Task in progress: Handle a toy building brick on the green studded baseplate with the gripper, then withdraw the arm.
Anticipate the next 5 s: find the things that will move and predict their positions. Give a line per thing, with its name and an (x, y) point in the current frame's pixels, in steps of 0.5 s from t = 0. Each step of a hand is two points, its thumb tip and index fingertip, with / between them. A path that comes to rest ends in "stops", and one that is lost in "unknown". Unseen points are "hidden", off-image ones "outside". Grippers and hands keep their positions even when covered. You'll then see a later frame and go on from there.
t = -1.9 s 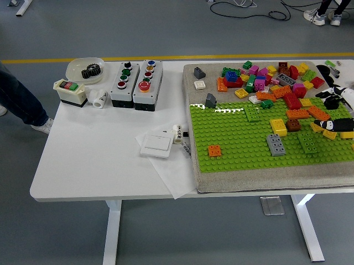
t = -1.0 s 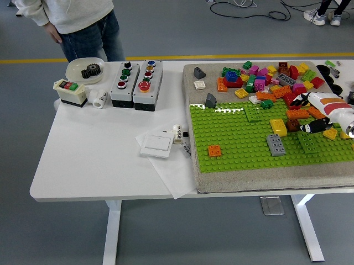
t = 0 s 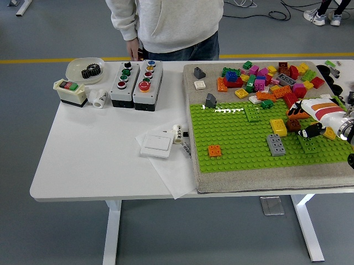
robot hand: (296, 132)/(288, 114) (294, 134)/(287, 117) (295, 134)/(288, 118) (294, 134)/(287, 118) (291, 132)/(287, 116) (290, 131)/(289, 119) (290, 132)/(288, 120) (291, 132)/(289, 119) (292, 132)/(291, 118) (296, 133)/(293, 118) (299, 135)/(295, 119)
human hand on the left: (136, 59)/(134, 61) (161, 52)/(163, 55) (151, 56)/(150, 59) (144, 59)/(142, 61) (140, 60)/(138, 61) (146, 65)/(143, 67) (176, 87)/(169, 93) (195, 103)/(187, 112) (198, 108)/(189, 117) stops
human hand on the right: outside outside (256, 51)/(258, 57) (269, 50)/(275, 55) (271, 49)/(277, 55) (266, 49)/(271, 54) (293, 73)/(306, 82) (309, 90)/(328, 99) (309, 93)/(329, 101) stops

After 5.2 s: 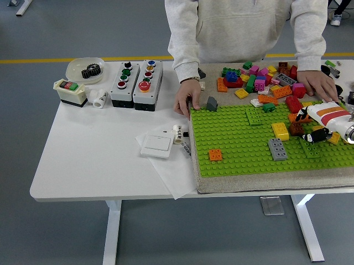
brown square brick: (296, 129) (296, 129) (296, 130) (296, 130) (296, 128) (297, 125) (298, 124) (303, 131) (309, 137) (310, 139) (309, 140)
robot hand: (300, 136)/(296, 120) (298, 137)/(295, 122) (296, 136)/(293, 124) (296, 136)/(293, 124) (295, 135)/(293, 122) (295, 130)/(294, 118) (295, 129)/(294, 118) (300, 136)/(299, 124) (307, 142)/(305, 130) (308, 144)/(307, 132) (307, 145)/(305, 133)
human hand on the left: (197, 109)/(189, 119) (197, 109)/(189, 119) (197, 109)/(189, 119) (197, 109)/(189, 119) (197, 110)/(188, 119) (197, 110)/(189, 119) (197, 110)/(189, 119) (197, 110)/(189, 119) (193, 91)/(187, 99) (181, 45)/(183, 51) (151, 60)/(149, 64)

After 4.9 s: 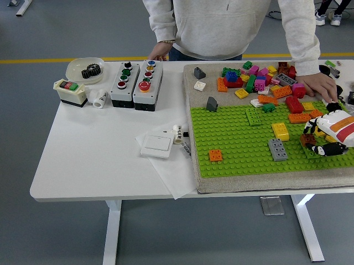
robot hand: (306, 145)/(305, 133) (309, 145)/(308, 133) (309, 145)/(308, 134) (310, 145)/(308, 134) (310, 145)/(308, 134) (308, 146)/(306, 134) (310, 149)/(306, 132) (309, 142)/(304, 121) (305, 141)/(302, 114) (298, 143)/(301, 123) (300, 151)/(304, 134)

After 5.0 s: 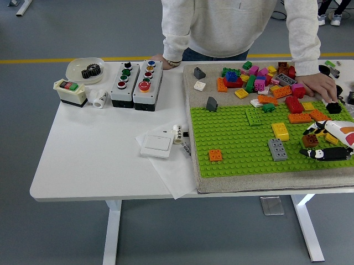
robot hand: (300, 151)/(304, 134) (303, 155)/(307, 138) (300, 157)/(305, 139) (299, 156)/(304, 140) (299, 157)/(304, 140) (300, 157)/(305, 141) (300, 159)/(305, 143) (299, 160)/(304, 143) (297, 160)/(301, 143) (300, 150)/(305, 132) (294, 148)/(295, 119)
human hand on the right: (311, 95)/(330, 102) (311, 95)/(330, 102) (311, 95)/(330, 102) (311, 95)/(330, 102) (311, 95)/(330, 102) (311, 95)/(330, 102) (296, 97)/(312, 107) (255, 104)/(267, 120) (253, 109)/(272, 125) (252, 107)/(272, 123) (276, 98)/(292, 109)

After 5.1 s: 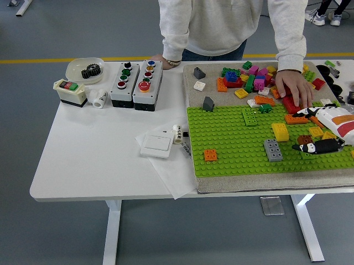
robot hand: (292, 147)/(293, 116) (288, 150)/(284, 115) (287, 145)/(281, 113) (287, 142)/(280, 112) (288, 142)/(280, 113) (286, 143)/(276, 115) (288, 144)/(278, 118) (287, 145)/(277, 120) (286, 145)/(276, 122) (284, 143)/(277, 123) (284, 142)/(278, 123)
human hand on the left: (152, 59)/(149, 64) (152, 59)/(149, 64) (152, 59)/(149, 64) (152, 59)/(149, 64) (152, 59)/(149, 64) (152, 59)/(149, 64) (152, 59)/(149, 64) (152, 59)/(149, 64) (156, 57)/(153, 62) (174, 64)/(172, 67) (189, 96)/(186, 102)

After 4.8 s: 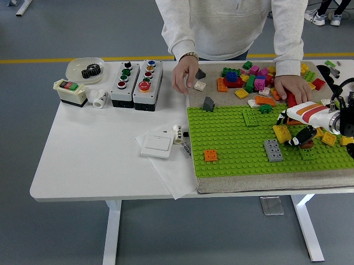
robot hand: (285, 143)/(278, 124) (284, 141)/(278, 123) (284, 140)/(278, 123) (287, 134)/(284, 121) (287, 127)/(287, 114) (287, 122)/(290, 104) (292, 122)/(297, 101) (294, 124)/(298, 103) (289, 128)/(291, 106) (281, 134)/(282, 111) (278, 136)/(280, 115)
human hand on the left: (189, 86)/(186, 93) (190, 108)/(185, 112) (190, 108)/(185, 113) (190, 107)/(185, 113) (224, 110)/(225, 119) (280, 119)/(288, 129) (283, 122)/(288, 132) (279, 116)/(281, 129) (228, 80)/(227, 92) (169, 53)/(167, 61) (143, 55)/(141, 59)

